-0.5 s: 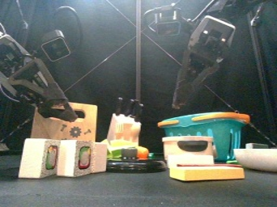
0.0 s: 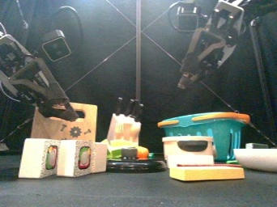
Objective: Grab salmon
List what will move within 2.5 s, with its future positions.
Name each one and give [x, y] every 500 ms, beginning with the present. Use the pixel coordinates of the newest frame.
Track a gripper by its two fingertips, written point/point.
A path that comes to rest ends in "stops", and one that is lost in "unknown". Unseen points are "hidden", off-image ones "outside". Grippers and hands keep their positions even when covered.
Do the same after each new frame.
thin red utensil: [209, 166] [209, 166] [209, 166] [207, 166] [205, 166] [203, 166]
right gripper: [180, 87]/[184, 89] [212, 125]/[215, 126] [215, 152]/[219, 152] [215, 157]/[222, 158] [215, 162]/[225, 164] [215, 167]/[228, 169]

